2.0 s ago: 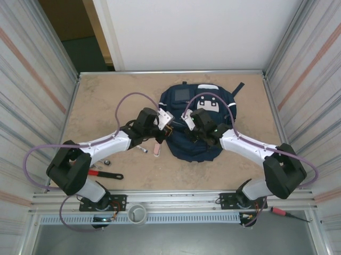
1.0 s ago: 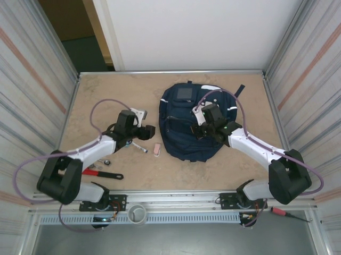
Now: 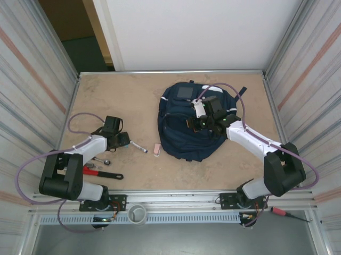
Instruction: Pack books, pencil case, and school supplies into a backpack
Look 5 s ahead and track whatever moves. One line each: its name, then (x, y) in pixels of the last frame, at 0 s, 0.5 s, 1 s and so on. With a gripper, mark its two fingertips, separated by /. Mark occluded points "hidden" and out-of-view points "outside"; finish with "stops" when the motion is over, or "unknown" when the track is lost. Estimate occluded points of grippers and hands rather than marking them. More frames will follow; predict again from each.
navy blue backpack: (194, 121) (194, 121) (194, 120) (191, 117) (189, 115) stops
small light blue highlighter: hidden (121, 142) hidden hidden (178, 114) (181, 114) stops
white marker with blue cap: (136, 145) (136, 145) (136, 145) (136, 145) (136, 145) (136, 145) (136, 145) (136, 145) (136, 143) (159, 114) (175, 114)
left gripper: (127, 134)/(128, 143) (125, 136)/(126, 143) (123, 134)/(124, 142) (156, 119)/(158, 126) (181, 108)/(183, 115) (155, 120)/(158, 129) (140, 131)/(142, 140) (140, 137)/(140, 144) (139, 135)/(140, 142) (159, 106)/(162, 113) (175, 103)/(179, 110)
right gripper: (187, 120)/(189, 127) (186, 120)/(188, 127) (188, 111)/(189, 118) (184, 102)/(184, 109) (183, 95)/(182, 102) stops

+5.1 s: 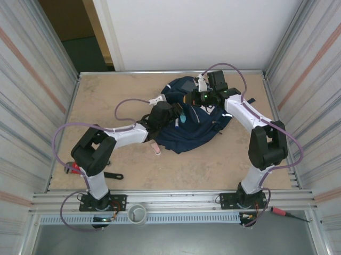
white marker with blue cap: (177, 115) (177, 116) (177, 116) (180, 114) (182, 113) stops
pink eraser: (156, 148) (156, 148) (156, 148) (156, 148) (155, 148) (155, 149) (154, 149) (156, 144) (164, 119) (177, 110) (177, 112)
left gripper: (178, 104)/(182, 110) (177, 113)/(178, 122) (180, 119)/(180, 128) (187, 116)/(187, 125) (182, 122)/(181, 131) (173, 130)/(173, 139) (165, 139)/(164, 147) (160, 140)/(159, 148) (166, 115)/(166, 123) (178, 106)/(179, 114) (177, 110)/(178, 120)

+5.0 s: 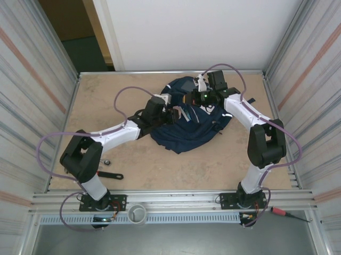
navy blue backpack: (189, 115) (189, 115) (189, 115) (189, 115) (186, 114) (181, 114) (174, 117) (173, 118) (173, 118) (174, 119) (173, 122)
left gripper: (177, 110)/(178, 120) (184, 107)/(184, 115) (176, 104)/(176, 113) (168, 101)/(168, 110) (169, 109)/(169, 119) (176, 126)/(175, 135) (191, 134)/(189, 142) (169, 112)/(169, 121) (165, 114)/(164, 123) (177, 129)/(175, 137) (180, 131)/(178, 139)
right gripper: (184, 96)/(183, 103) (183, 96)/(182, 103) (194, 101)/(192, 108) (205, 106)/(202, 114) (204, 103)/(201, 111) (195, 94)/(192, 102) (198, 91)/(197, 99) (199, 112)/(197, 120) (197, 116)/(195, 124) (199, 99)/(197, 106) (202, 111)/(201, 119)

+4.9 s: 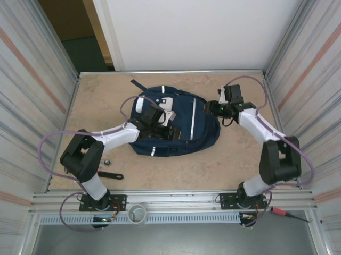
navy blue backpack: (173, 122) (173, 122) (173, 122) (172, 121) (172, 119) (171, 118) (171, 118) stops
left gripper: (181, 131)/(179, 139) (177, 130)/(175, 138) (177, 130)/(175, 138) (174, 128)/(173, 136) (172, 127)/(171, 135) (171, 124)/(170, 132) (170, 121)/(169, 129) (169, 118)/(168, 126) (180, 124)/(178, 132) (191, 131)/(189, 139) (193, 131)/(190, 139)
right gripper: (205, 103)/(204, 112) (187, 141)/(189, 149) (179, 143)/(184, 150) (178, 143)/(183, 149) (190, 139)/(192, 147) (194, 138)/(196, 146) (195, 137)/(197, 146) (197, 137)/(198, 146) (198, 136)/(199, 144) (199, 135)/(200, 143) (199, 133)/(200, 142)

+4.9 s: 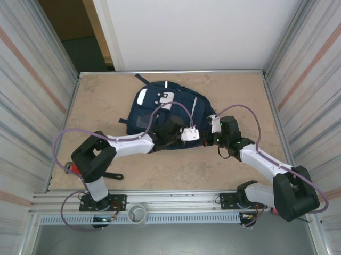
navy blue backpack: (169, 116) (168, 116) (168, 116) (166, 119) (165, 120) (165, 121) (164, 121) (163, 121) stops
left gripper: (192, 130)/(189, 139) (196, 132)/(194, 140) (195, 132)/(194, 140) (187, 129)/(184, 139) (188, 132)/(185, 141) (189, 135)/(186, 142) (182, 135)/(178, 142) (179, 138)/(175, 143) (182, 137)/(178, 143) (175, 136)/(171, 142) (181, 136)/(178, 141)
right gripper: (200, 133)/(201, 142) (197, 132)/(197, 141) (196, 132)/(196, 141) (199, 131)/(199, 139) (196, 131)/(196, 139) (193, 131)/(194, 139) (194, 129)/(195, 136) (192, 126)/(192, 134) stops

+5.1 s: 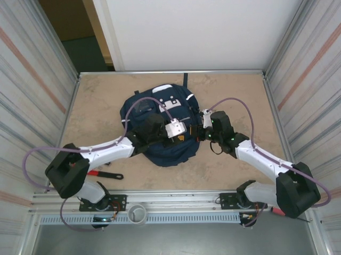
navy blue backpack: (161, 124) (162, 125) (163, 127) (163, 127) (165, 128) (169, 129) (178, 128) stops
left gripper: (184, 136)/(181, 141) (179, 131)/(175, 138) (176, 129)/(172, 138) (169, 126)/(166, 136) (154, 118)/(153, 127) (149, 114)/(150, 123) (155, 109)/(156, 118) (132, 110)/(134, 122) (114, 114)/(117, 125) (124, 120)/(124, 129) (127, 120)/(126, 130)
right gripper: (190, 127)/(191, 135) (191, 121)/(191, 129) (196, 114)/(195, 122) (200, 106)/(198, 114) (196, 103)/(194, 110) (203, 108)/(201, 115) (218, 107)/(215, 115) (229, 101)/(226, 112) (233, 113)/(230, 123) (228, 119)/(226, 129) (225, 118)/(224, 128)

